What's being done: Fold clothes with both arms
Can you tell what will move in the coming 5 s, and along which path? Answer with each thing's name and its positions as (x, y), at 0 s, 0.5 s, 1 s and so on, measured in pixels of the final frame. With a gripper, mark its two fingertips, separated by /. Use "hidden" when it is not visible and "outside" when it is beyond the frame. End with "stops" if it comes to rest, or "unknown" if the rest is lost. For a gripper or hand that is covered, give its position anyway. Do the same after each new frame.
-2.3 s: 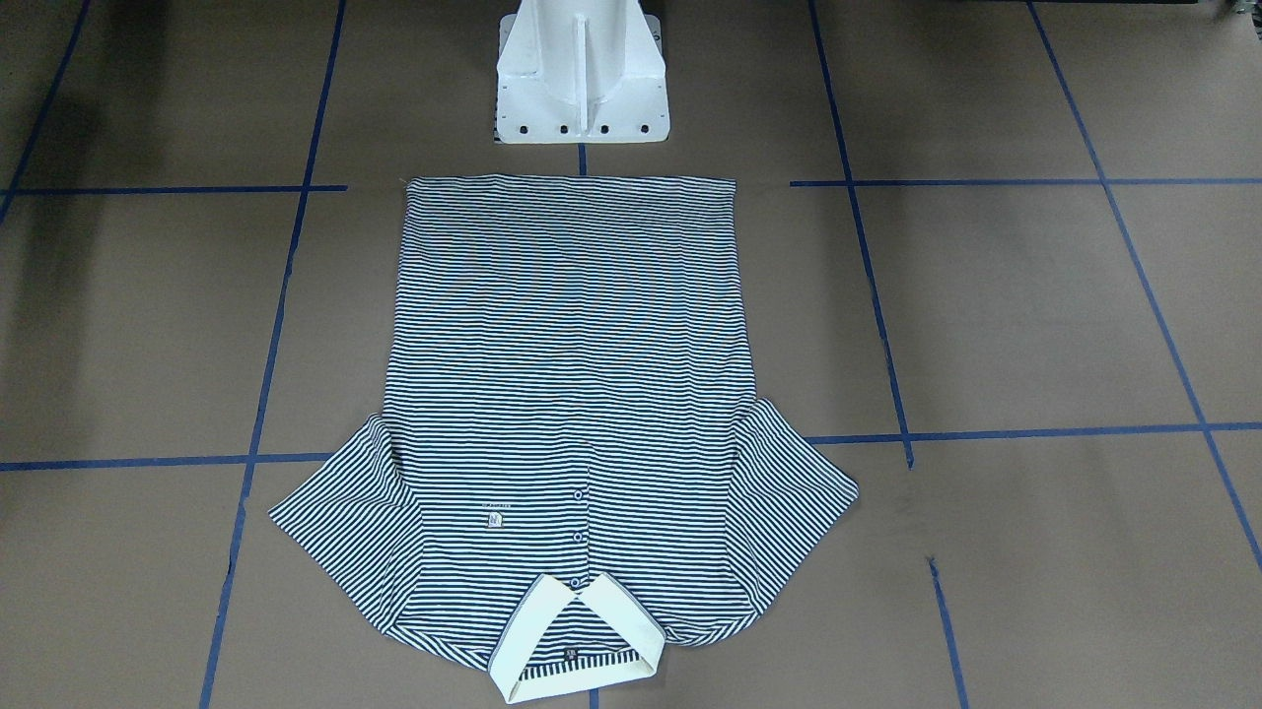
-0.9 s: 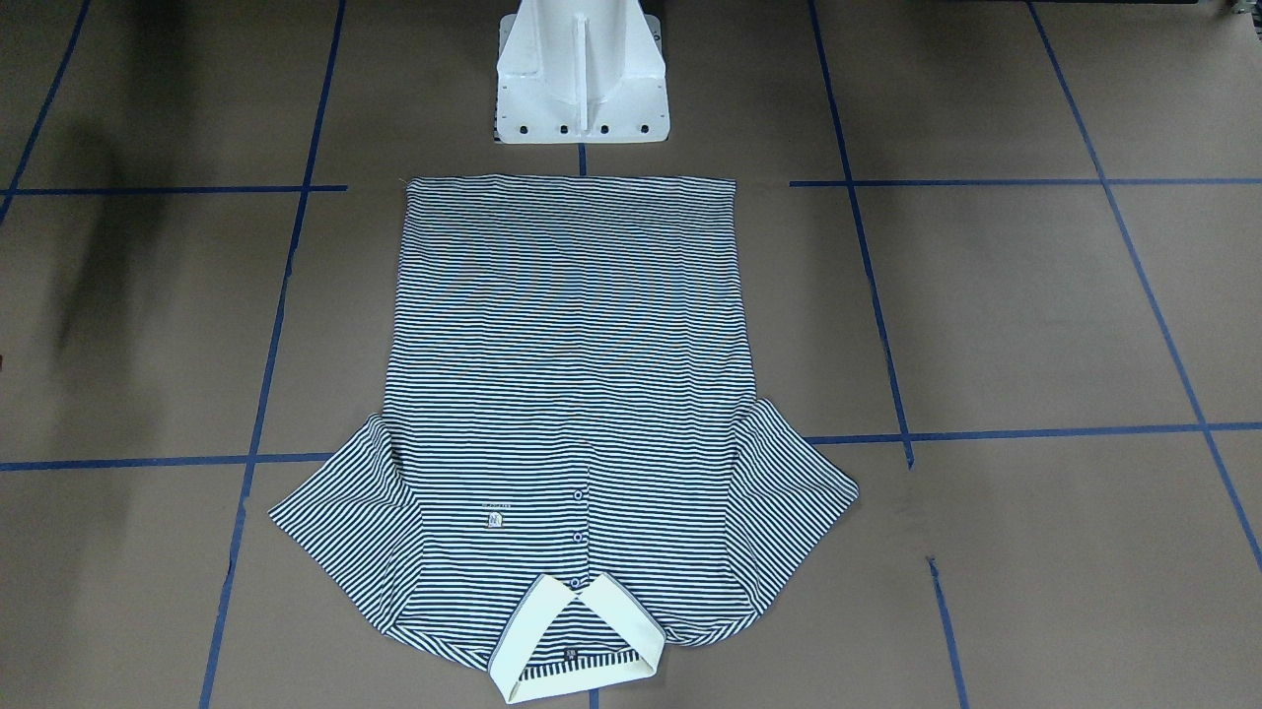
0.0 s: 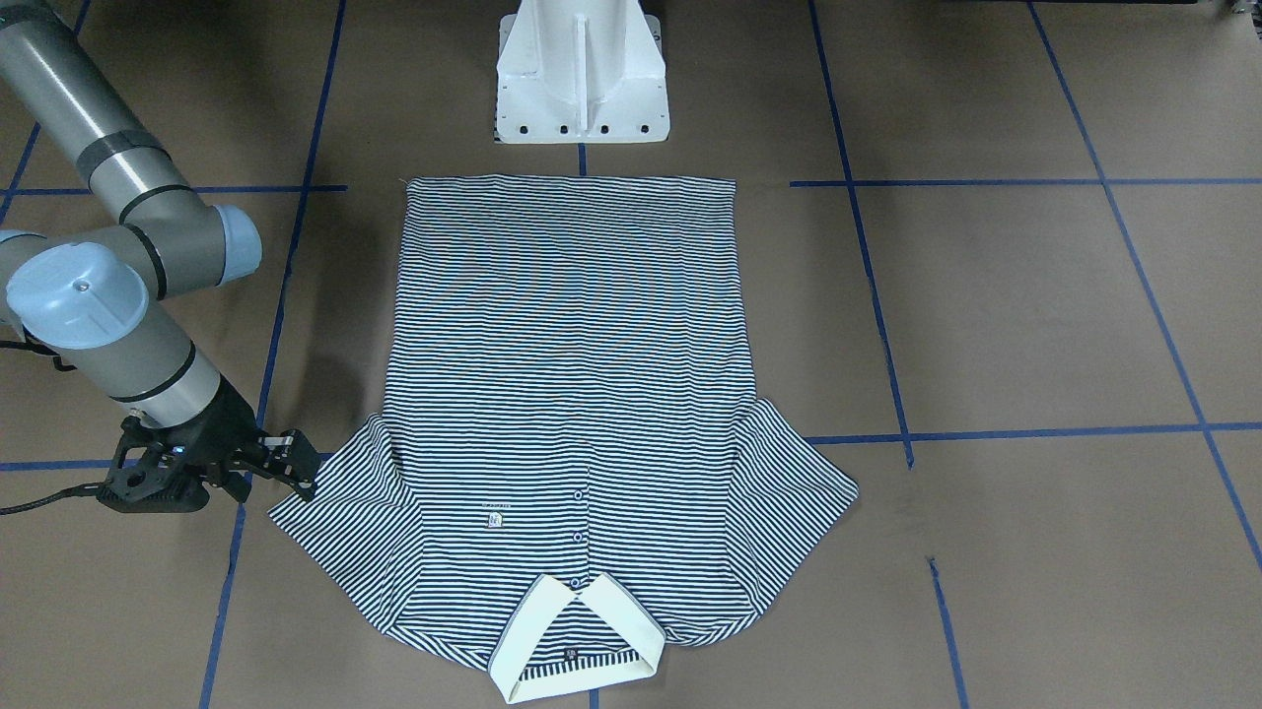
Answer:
robot's left gripper: outside outside outside outside outside outside outside outside outside (1219, 337)/(1146, 333) (990, 444)/(919, 450)
robot's right gripper: (308, 502)/(243, 504) (311, 512)/(254, 512) (296, 524)/(249, 523) (295, 523)/(259, 522) (286, 521)/(285, 521) (418, 495)/(418, 495) (481, 502)/(480, 502) (488, 511)/(485, 510) (508, 508)/(462, 508) (415, 477)/(340, 481) (356, 458)/(282, 464)

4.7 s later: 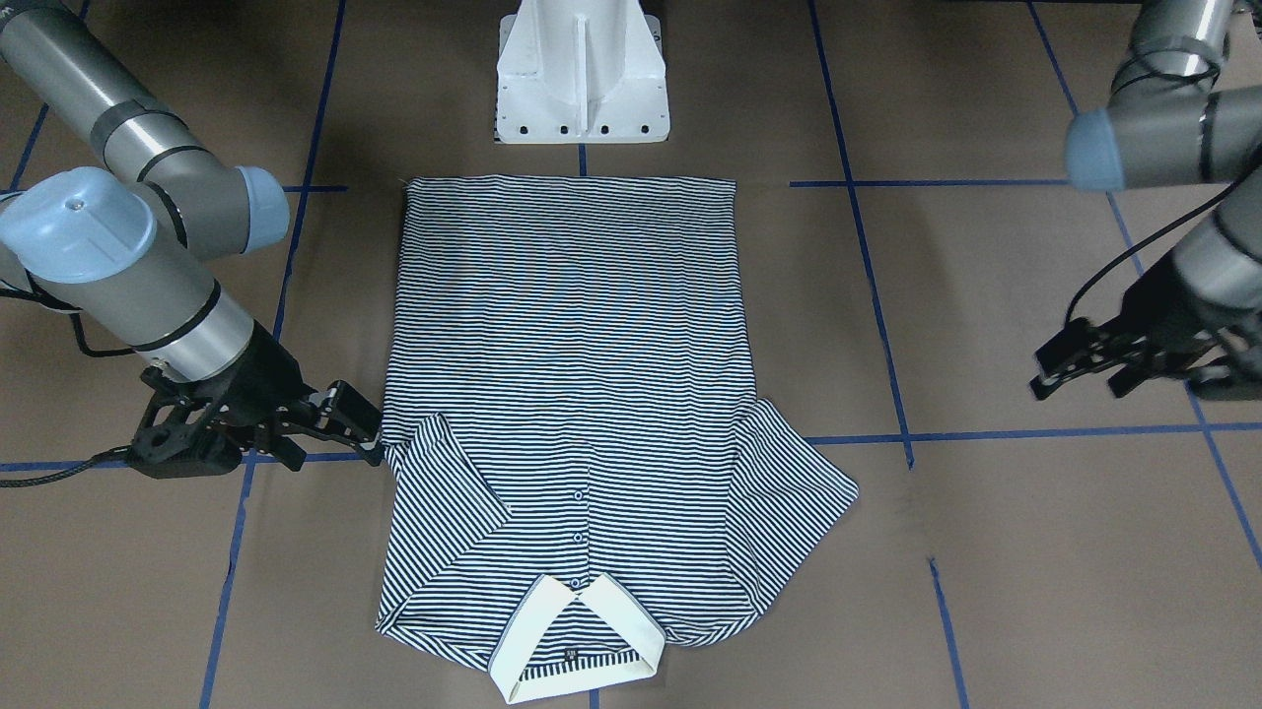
robot's left gripper: (1112, 390)/(1040, 390) (966, 464)/(896, 469) (921, 480)/(857, 482) (894, 489)/(839, 490) (878, 492)/(835, 492) (847, 492)/(846, 492) (804, 490)/(803, 490) (723, 472)/(722, 472) (689, 498)/(689, 498) (698, 505)/(680, 510) (737, 471)/(690, 480)
robot's right gripper: (379, 465)/(305, 471) (350, 458)/(276, 463) (345, 459)/(272, 464) (344, 460)/(270, 465) (342, 461)/(268, 465) (343, 461)/(269, 465) (347, 459)/(274, 464) (349, 459)/(275, 464) (349, 459)/(276, 464) (356, 459)/(282, 465) (408, 435)/(336, 441)

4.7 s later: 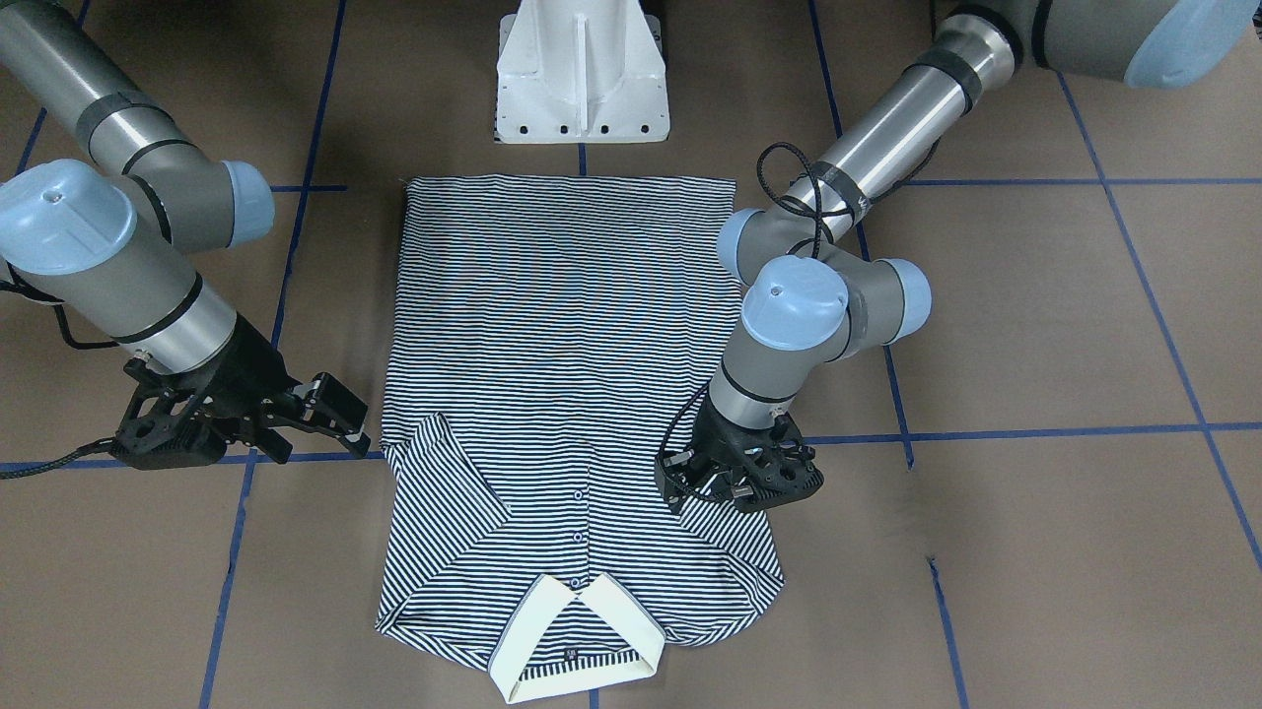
robot's left gripper: (712, 498)/(675, 507) (747, 452)/(701, 459) (770, 422)/(726, 425) (766, 419)/(722, 420) (769, 420)/(724, 421) (773, 420)/(726, 421) (785, 411)/(738, 412) (787, 410)/(741, 411) (783, 390)/(736, 391) (764, 231)/(722, 233) (736, 164)/(700, 172)
robot's right gripper: (364, 457)/(290, 463) (442, 399)/(373, 403) (439, 274)/(384, 271) (430, 221)/(383, 212) (435, 195)/(394, 184) (436, 190)/(399, 180) (429, 193)/(399, 185) (420, 192)/(413, 190) (423, 183)/(422, 182) stops

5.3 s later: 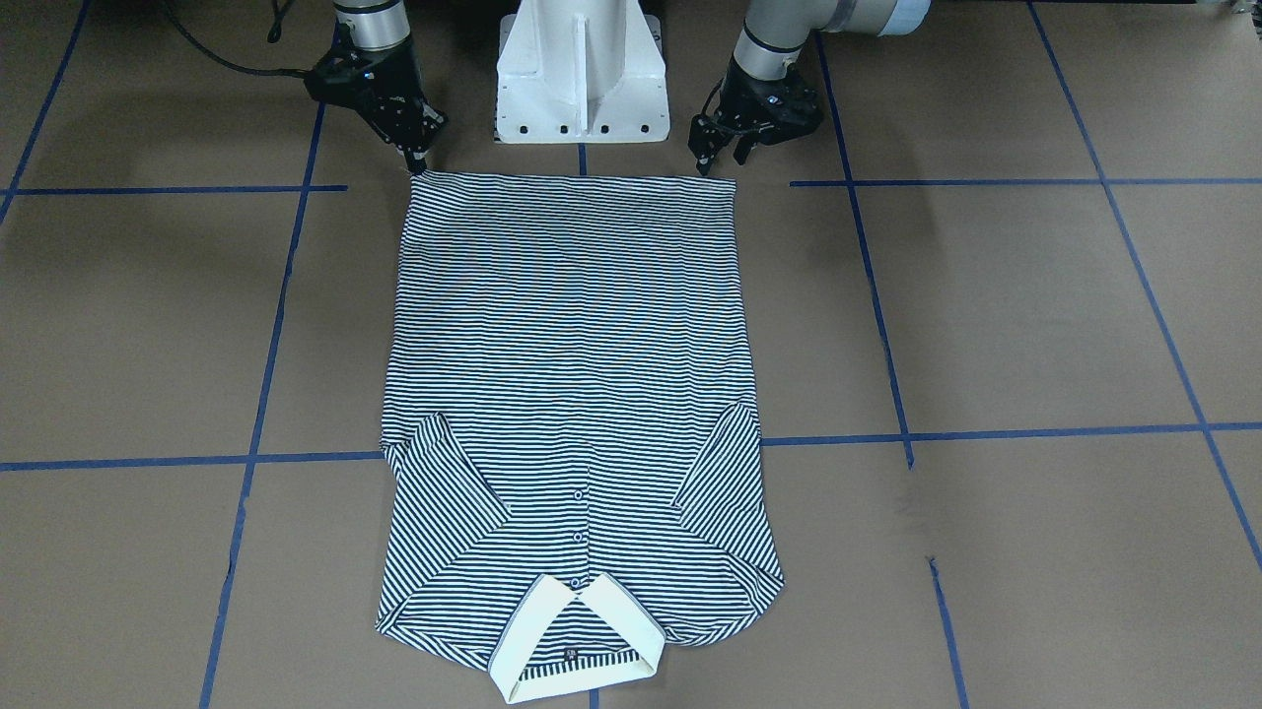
striped polo shirt: (574, 425) (574, 425) (574, 425) (574, 425) (574, 423) (574, 422) (575, 427) (577, 435) (579, 443) (581, 450) (583, 457)
robot's left gripper: (735, 164)/(701, 174) (743, 170)/(710, 181) (745, 175)/(714, 185) (741, 180)/(716, 188) (725, 186)/(725, 186) (722, 164)/(722, 164) (721, 88)/(721, 88) (723, 134)/(723, 134) (760, 330)/(760, 330) (816, 459)/(815, 459) (824, 496)/(824, 496)
robot's right gripper: (420, 179)/(420, 179) (420, 180)/(419, 180) (420, 180)/(419, 180) (419, 181)/(419, 181) (419, 182)/(418, 182) (416, 179)/(416, 179) (394, 122)/(394, 122) (409, 139)/(408, 139) (408, 312)/(407, 312) (368, 452)/(367, 452) (379, 505)/(378, 505)

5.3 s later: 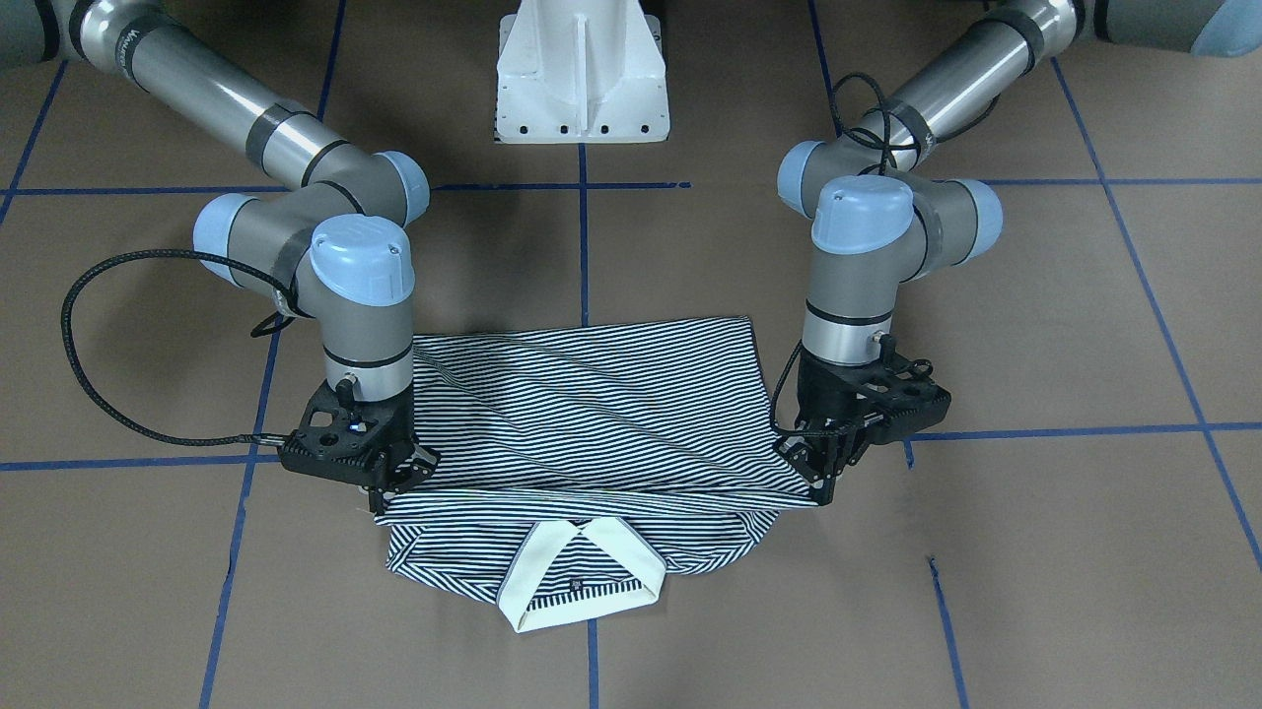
robot's left gripper: (821, 501)/(820, 501) (820, 513)/(819, 514) (826, 515)/(811, 521) (832, 512)/(812, 521) (839, 506)/(816, 516) (850, 490)/(827, 500) (848, 487)/(824, 496) (846, 486)/(822, 496) stops
robot's right gripper: (380, 516)/(379, 516) (379, 519)/(378, 519) (379, 520)/(378, 520) (392, 530)/(384, 529) (416, 532)/(392, 528) (429, 395)/(398, 391) (421, 351)/(393, 346) (422, 351)/(395, 346) (424, 351)/(397, 346) (419, 357)/(391, 352) (413, 363)/(385, 358)

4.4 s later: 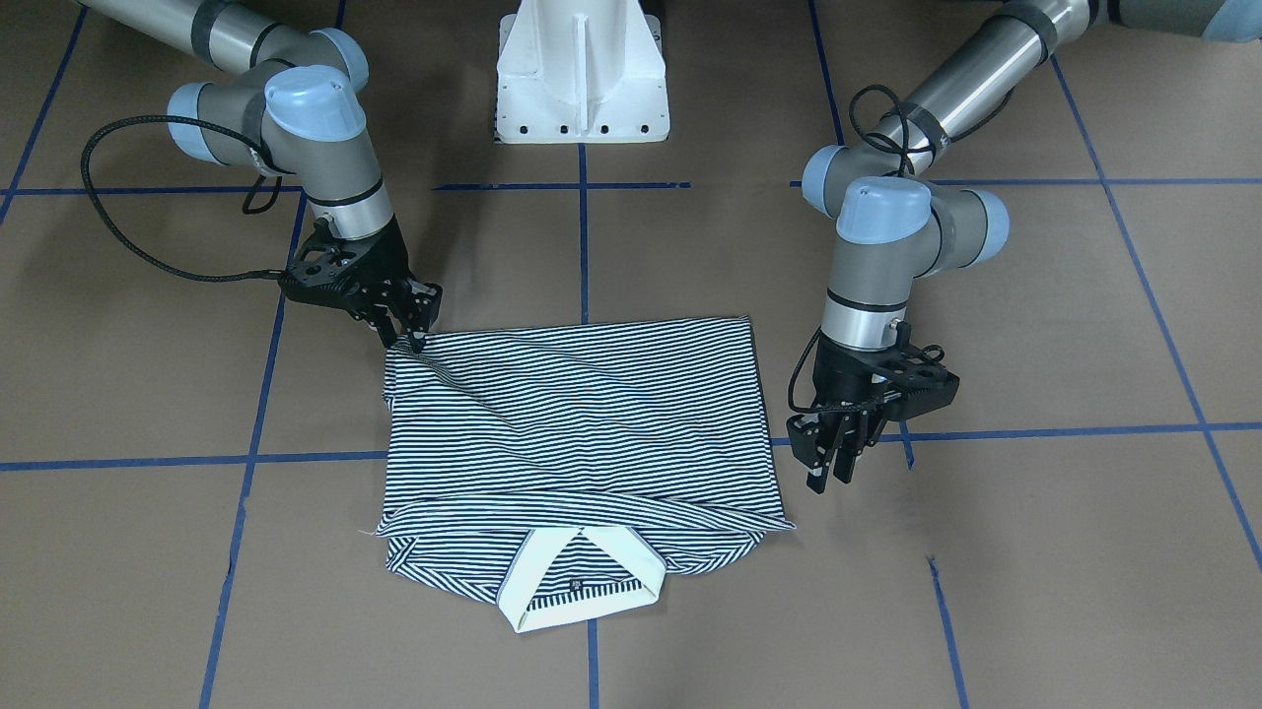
striped polo shirt: (580, 463) (580, 463) (580, 463) (569, 444) (539, 392) (508, 341) (488, 298) (480, 268) (473, 240) stops
robot's left gripper: (840, 482)/(815, 491) (839, 480)/(814, 490) (839, 480)/(813, 489) (838, 480)/(812, 489) (836, 479)/(809, 489) (828, 475)/(802, 485) (788, 444)/(761, 452) (725, 295)/(700, 294) (681, 240)/(657, 235) (679, 253)/(655, 247) (672, 250)/(648, 244)
robot's right gripper: (420, 355)/(393, 351) (414, 362)/(386, 357) (408, 367)/(384, 362) (396, 362)/(396, 362) (382, 314)/(382, 314) (385, 201)/(385, 201) (408, 55)/(408, 55) (422, 72)/(388, 71) (427, 150)/(368, 155) (425, 176)/(365, 181) (429, 177)/(369, 183)

